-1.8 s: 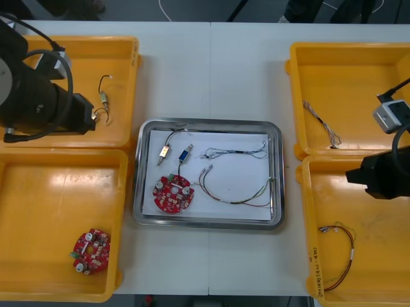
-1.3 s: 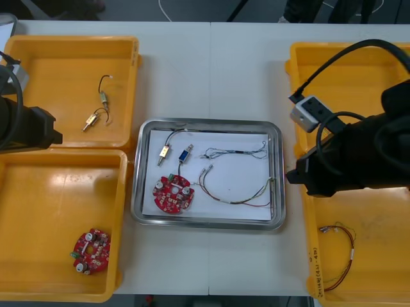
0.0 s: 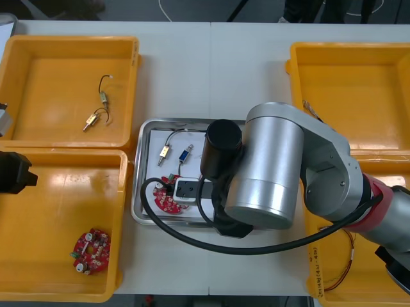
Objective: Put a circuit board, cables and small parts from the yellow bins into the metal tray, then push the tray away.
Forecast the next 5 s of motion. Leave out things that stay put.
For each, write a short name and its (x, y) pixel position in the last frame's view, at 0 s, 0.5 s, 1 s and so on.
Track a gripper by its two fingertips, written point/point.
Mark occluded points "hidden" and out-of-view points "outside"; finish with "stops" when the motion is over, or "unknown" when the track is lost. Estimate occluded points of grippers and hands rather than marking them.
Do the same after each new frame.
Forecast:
metal tray: (208, 173) (208, 173) (208, 173) (208, 173) (209, 173) (209, 173) (210, 167) (209, 154) (208, 142) (209, 128) (210, 111)
red circuit board: (173, 194) (173, 194) (173, 194) (173, 194) (174, 193) (175, 192) (175, 185) (175, 173) (175, 161) (176, 148) (178, 131)
small brass solenoid: (166, 149) (166, 149) (166, 149) (166, 149) (167, 148) (168, 147) (169, 141) (170, 131) (169, 120) (170, 109) (171, 94)
small blue solenoid: (184, 156) (184, 156) (184, 156) (184, 156) (185, 155) (187, 154) (187, 149) (187, 138) (187, 127) (187, 115) (188, 99)
grey wire bundle: (236, 152) (236, 152) (236, 152) (236, 152) (237, 152) (238, 152) (238, 146) (238, 135) (236, 123) (236, 111) (236, 95)
multicoloured cable: (233, 190) (233, 190) (233, 190) (233, 190) (234, 190) (234, 190) (235, 184) (234, 172) (234, 158) (234, 144) (235, 127)
robot's right gripper: (225, 222)/(228, 198) (214, 229)/(216, 206) (211, 235)/(213, 213) (208, 240)/(211, 218) (208, 238)/(210, 216) (210, 229)/(211, 222) (210, 223)/(211, 216) (212, 205)/(213, 199) (212, 191)/(213, 186) (213, 176)/(214, 171) (216, 156)/(216, 151)

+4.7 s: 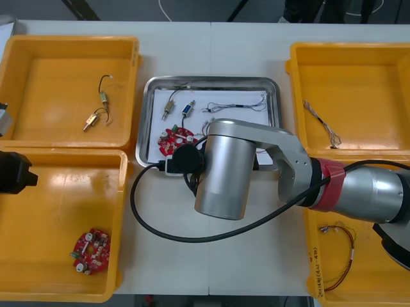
metal tray: (209, 123) (211, 103) (213, 85) (215, 74) (214, 69) (213, 65) stops
red circuit board: (177, 143) (179, 123) (182, 105) (184, 93) (184, 89) (183, 86) stops
small brass solenoid: (170, 104) (172, 87) (174, 70) (177, 59) (176, 55) (175, 51) stops
small blue solenoid: (187, 110) (189, 92) (192, 75) (194, 64) (192, 59) (191, 55) stops
grey wire bundle: (236, 106) (237, 88) (238, 71) (240, 60) (238, 55) (236, 51) stops
multicoloured cable: (234, 139) (235, 119) (237, 100) (239, 89) (237, 84) (236, 81) stops
robot's right gripper: (214, 170)/(214, 164) (215, 149)/(215, 144) (217, 126)/(217, 121) (218, 114)/(219, 109) (215, 107)/(216, 102) (215, 112)/(216, 93) (219, 117)/(222, 97) (235, 118)/(245, 97) (263, 105)/(283, 94) (333, 121)/(356, 116) (385, 152)/(409, 152)

